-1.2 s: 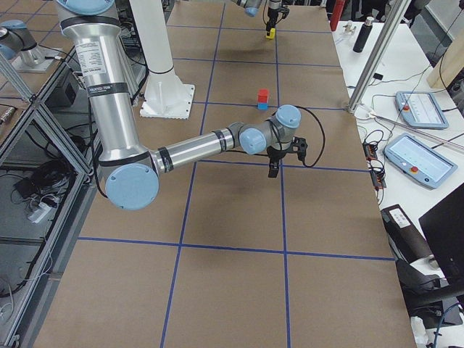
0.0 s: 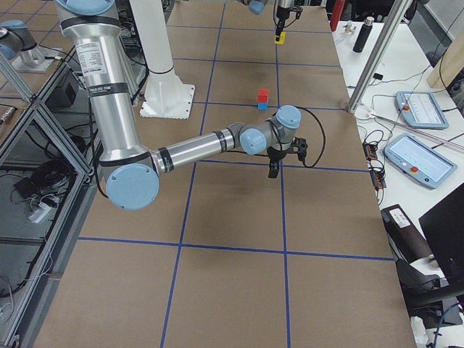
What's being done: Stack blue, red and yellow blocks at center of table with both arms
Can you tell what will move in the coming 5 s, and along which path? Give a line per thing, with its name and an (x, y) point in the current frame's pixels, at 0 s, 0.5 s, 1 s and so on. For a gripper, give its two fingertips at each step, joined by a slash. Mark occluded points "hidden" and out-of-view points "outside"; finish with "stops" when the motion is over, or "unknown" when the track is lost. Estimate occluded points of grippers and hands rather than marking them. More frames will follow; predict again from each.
yellow block: (280, 38) (273, 63) (266, 85) stops
robot's left gripper: (279, 38)/(277, 42) (269, 67)/(269, 73) (263, 85)/(263, 91) (262, 87)/(261, 93) (264, 85)/(263, 92) (265, 85)/(264, 91) (264, 86)/(263, 92) (264, 86)/(263, 93) (266, 80)/(264, 90) (262, 46)/(260, 55) (264, 7)/(259, 15)
robot's right gripper: (271, 158)/(271, 176) (271, 158)/(271, 176) (271, 158)/(271, 175) (271, 158)/(271, 176) (271, 158)/(271, 176) (271, 159)/(270, 177) (271, 160)/(270, 178) (271, 160)/(270, 178) (271, 160)/(270, 178) (271, 161)/(271, 179) (274, 170)/(274, 189)

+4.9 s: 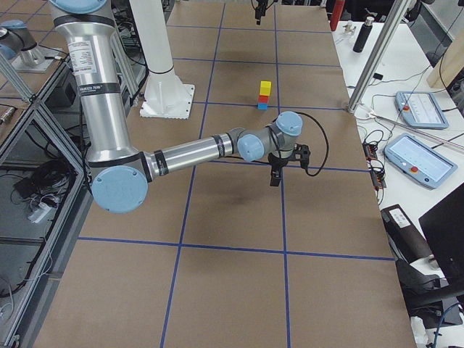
robot's left gripper: (263, 17)/(259, 25) outside/(258, 3) outside outside outside outside/(264, 0) outside/(263, 3) outside/(260, 3) outside/(260, 4) outside/(261, 2) outside
robot's right gripper: (273, 166)/(273, 185) (275, 179)/(275, 200) (273, 187)/(274, 210) (268, 190)/(268, 213) (266, 189)/(265, 212) (262, 194)/(261, 217) (259, 201)/(262, 224) (258, 202)/(262, 225) stops

